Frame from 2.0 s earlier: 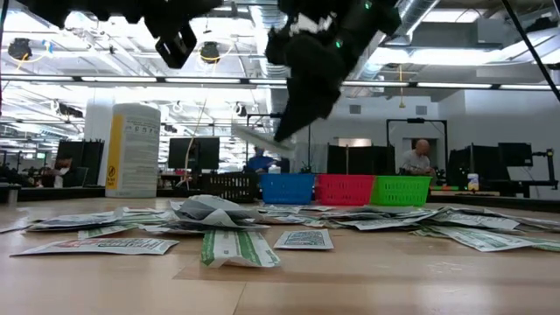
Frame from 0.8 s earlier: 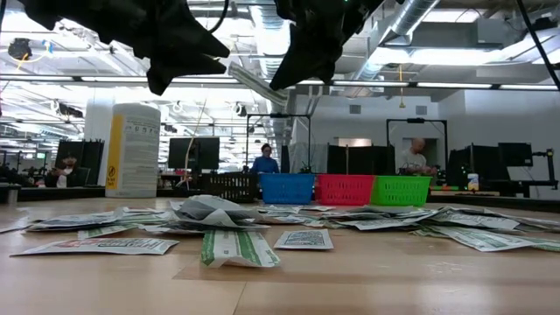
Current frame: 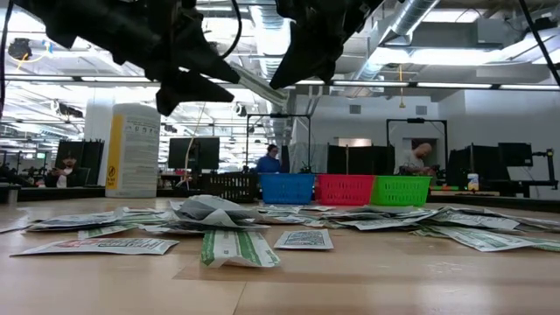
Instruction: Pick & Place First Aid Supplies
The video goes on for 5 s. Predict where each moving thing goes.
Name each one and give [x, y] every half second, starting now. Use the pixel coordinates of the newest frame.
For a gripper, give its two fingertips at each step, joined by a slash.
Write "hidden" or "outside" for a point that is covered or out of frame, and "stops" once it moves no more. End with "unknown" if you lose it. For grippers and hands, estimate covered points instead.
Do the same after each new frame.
green and white wrapped bandage: [258, 84] [258, 87] [258, 89] [258, 90] [258, 92] [257, 84] [253, 69] [243, 74] [239, 104] [239, 142] hidden
robot's left gripper: [234, 98]/[238, 80] [245, 97]/[251, 79] [249, 93]/[254, 77] [251, 85]/[251, 85] [250, 86]/[251, 85] [245, 82]/[245, 82] [245, 64]/[245, 63] [234, 64]/[234, 63] [231, 98]/[232, 98] [231, 147]/[231, 147] [233, 148]/[235, 145]
robot's right gripper: [272, 87]/[272, 87] [272, 87]/[272, 87] [272, 87]/[272, 87] [272, 87]/[272, 87] [282, 90]/[283, 95] [325, 42]/[323, 50] [383, 9]/[382, 17] [414, 40]/[415, 45] [413, 71]/[418, 73] stops

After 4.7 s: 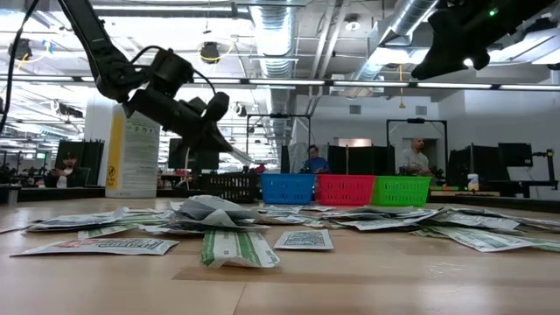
green and white wrapped bandage: [528, 242] [528, 242] [528, 242] [528, 242] [528, 242] [528, 242] [528, 242] [528, 242] [527, 242] [521, 241] [514, 241]
robot's left gripper: [231, 150]/[232, 150] [232, 149]/[237, 144] [233, 149]/[239, 141] [241, 122]/[245, 113] [256, 91]/[258, 79] [258, 43]/[257, 25] [251, 25]/[250, 5] [246, 17]/outside [245, 15]/outside stops
robot's right gripper: [412, 74]/[417, 76] [412, 74]/[417, 76] [410, 74]/[415, 77] [410, 74]/[414, 77] [408, 68]/[410, 75] [412, 45]/[410, 55] [409, 69]/[402, 79] [484, 114]/[461, 126] outside [526, 236]/[506, 237] [510, 213]/[497, 215]

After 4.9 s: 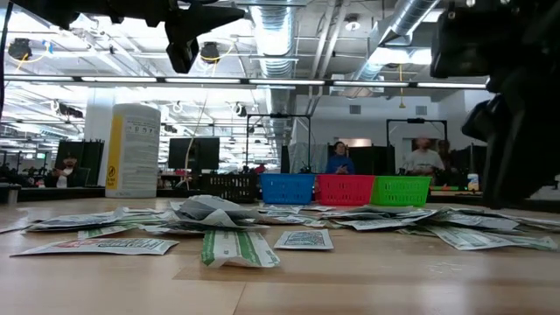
green and white wrapped bandage: [470, 237] [465, 239] [460, 241] [458, 242] [461, 242] [464, 242] [467, 242] [469, 242] [487, 238] [498, 225] [508, 210]
green and white wrapped bandage: [514, 241] [512, 243] [510, 246] [510, 248] [511, 248] [512, 248] [516, 249] [521, 250] [517, 239] [512, 229] [510, 218]
white first aid packet: [374, 223] [368, 225] [362, 226] [359, 227] [361, 227] [363, 227] [364, 227] [364, 227] [378, 226] [388, 223] [399, 221]
white first aid packet: [477, 220] [469, 222] [461, 223] [458, 223] [461, 223] [464, 222] [466, 222] [467, 222] [469, 219] [465, 216] [465, 214]
robot's right gripper: [507, 205]/[494, 209] [513, 217]/[501, 218] [529, 288]/[514, 282] [525, 202]/[509, 208] [540, 258]/[522, 258] outside/[545, 301] [558, 307]/[554, 305] outside/[536, 302] outside/[536, 285] [558, 293]/[540, 279] [556, 240]/[555, 240]

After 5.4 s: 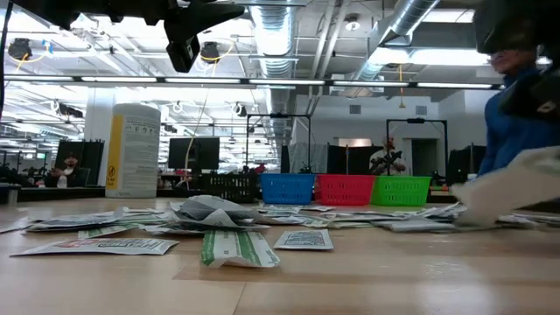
green and white wrapped bandage: [514, 181] [501, 107] hidden hidden hidden hidden hidden hidden [265, 8] [267, 37] [267, 53]
green and white wrapped bandage: [503, 199] [502, 184] [511, 213] [518, 237] stops
robot's left gripper: [243, 9]/outside [243, 6]/outside outside outside outside outside outside outside outside [254, 37]/[254, 37] [252, 45]/[252, 45]
robot's right gripper: outside outside outside outside outside outside outside outside outside/[283, 3] [292, 41]/[291, 61] [294, 74]/[296, 83]

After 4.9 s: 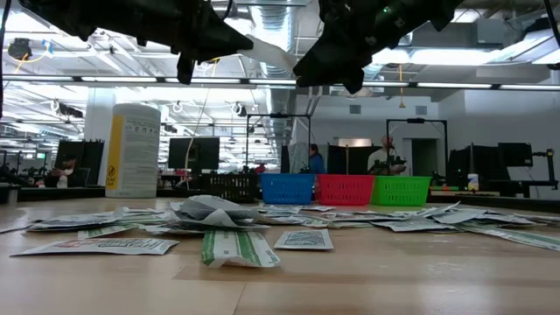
green and white wrapped bandage: [267, 53] [264, 62] [263, 68] [256, 86] [244, 117] [232, 147] [225, 161] [227, 165] hidden hidden hidden
robot's left gripper: [252, 45]/[252, 45] [249, 58]/[249, 58] [248, 58]/[248, 58] [246, 59]/[246, 59] [229, 103]/[230, 103] [224, 134]/[224, 134] [220, 155]/[221, 155] [228, 158]/[229, 158] [226, 165]/[229, 164] [235, 162]/[237, 160] [239, 92]/[241, 80]
robot's right gripper: [294, 73]/[297, 84] [291, 70]/[293, 78] [289, 73]/[291, 79] [294, 79]/[297, 84] [317, 72]/[321, 75] [319, 96]/[323, 98] [318, 106]/[321, 108] [318, 106]/[321, 109] [320, 110]/[324, 112] [323, 113]/[326, 115] [319, 106]/[321, 108]

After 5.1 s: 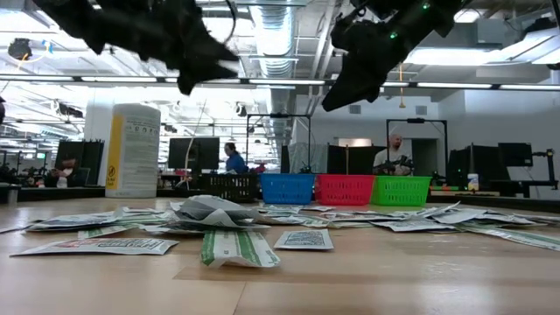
green and white wrapped bandage: [272, 208] [272, 208] [272, 208] [272, 208] [272, 208] [272, 208] [272, 208] [272, 208] [269, 205] [274, 203] [284, 179]
green and white wrapped bandage: [278, 211] [278, 211] [278, 211] [278, 211] [278, 211] [278, 211] [278, 211] [278, 211] [276, 208] [280, 207] [290, 193]
green and white wrapped bandage: [283, 214] [283, 214] [283, 214] [283, 214] [283, 214] [283, 214] [283, 214] [283, 214] [282, 211] [286, 210] [299, 206]
robot's left gripper: [237, 73]/[238, 59] [221, 13]/outside [220, 11]/outside [224, 17]/outside [225, 16]/outside [225, 16]/outside [225, 16]/outside [224, 14]/outside [224, 10]/outside stops
robot's right gripper: [322, 106]/[323, 109] [305, 98]/[303, 102] [269, 148]/[267, 148] [273, 193]/[269, 191] [270, 192]/[265, 189] [275, 198]/[270, 196] [281, 210]/[277, 206] [285, 212]/[281, 210] [294, 220]/[292, 219] [294, 215]/[294, 215] [308, 174]/[308, 174]

